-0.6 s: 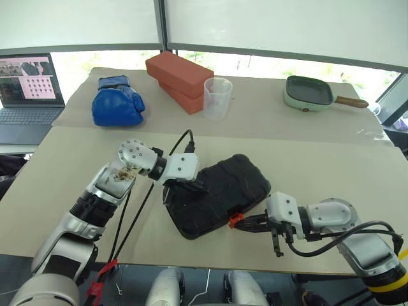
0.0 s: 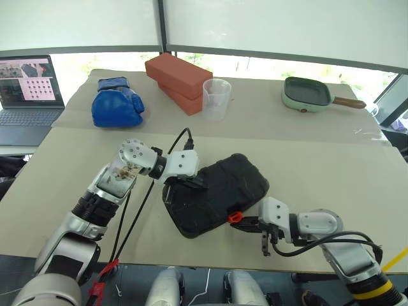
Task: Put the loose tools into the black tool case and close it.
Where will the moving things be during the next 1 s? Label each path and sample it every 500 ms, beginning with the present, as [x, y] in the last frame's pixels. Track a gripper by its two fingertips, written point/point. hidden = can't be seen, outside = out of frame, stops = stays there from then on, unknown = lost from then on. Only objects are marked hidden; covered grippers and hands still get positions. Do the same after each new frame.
left gripper: [207, 185]/[206, 188] [200, 182]/[200, 188] [173, 178]/[177, 196]
right gripper: [231, 223]/[230, 225] [237, 213]/[236, 219] [266, 197]/[263, 218]

